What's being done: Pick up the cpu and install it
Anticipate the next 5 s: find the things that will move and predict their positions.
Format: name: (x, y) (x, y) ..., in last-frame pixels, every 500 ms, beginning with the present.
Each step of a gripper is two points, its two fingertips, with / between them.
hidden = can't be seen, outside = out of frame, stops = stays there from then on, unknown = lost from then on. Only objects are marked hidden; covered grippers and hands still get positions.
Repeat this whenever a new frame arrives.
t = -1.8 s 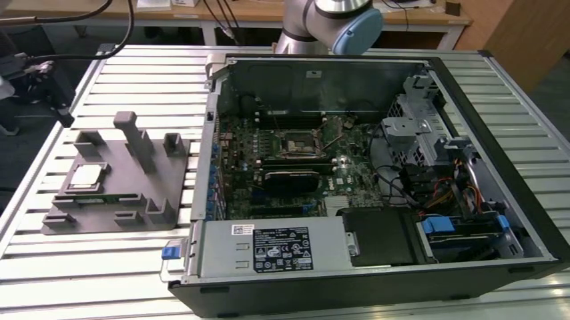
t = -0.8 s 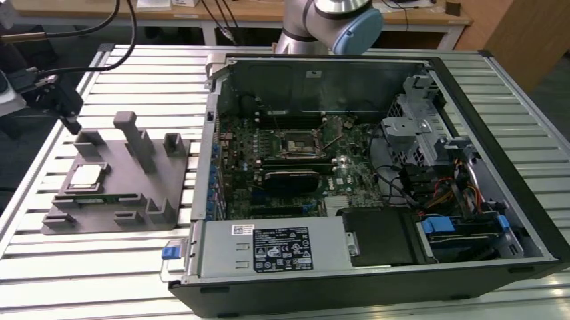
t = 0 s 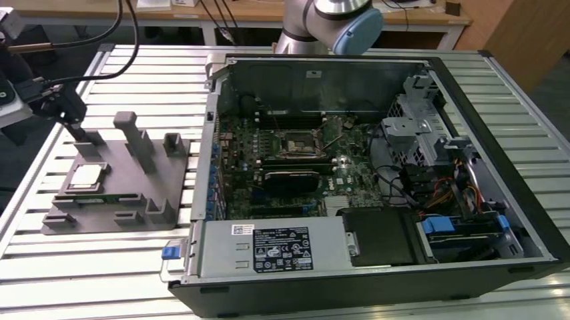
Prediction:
gripper: (84, 156)/(34, 161) (86, 157)/(35, 163) (88, 161)/(39, 166) (90, 164)/(42, 167) (93, 167)/(46, 169) (95, 170)/(49, 172) (96, 172)/(51, 173) (97, 172)/(52, 174) (98, 174)/(53, 176) (100, 176)/(55, 178) (102, 179)/(58, 181)

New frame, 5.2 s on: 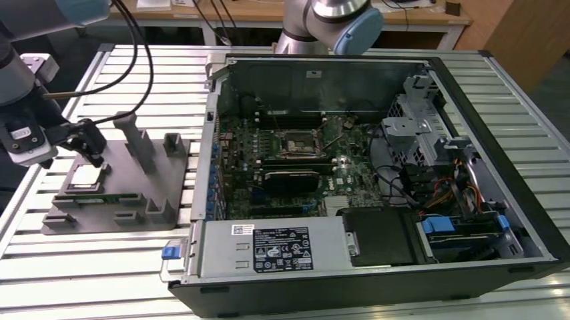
gripper: (103, 180)/(59, 182) (106, 183)/(62, 184) (107, 185)/(64, 186) (109, 186)/(66, 188) (108, 188)/(71, 190) (106, 189)/(75, 190) (107, 189)/(76, 190) (108, 189)/(77, 190) (108, 190)/(77, 191) (107, 190)/(80, 191) (106, 191)/(82, 191)

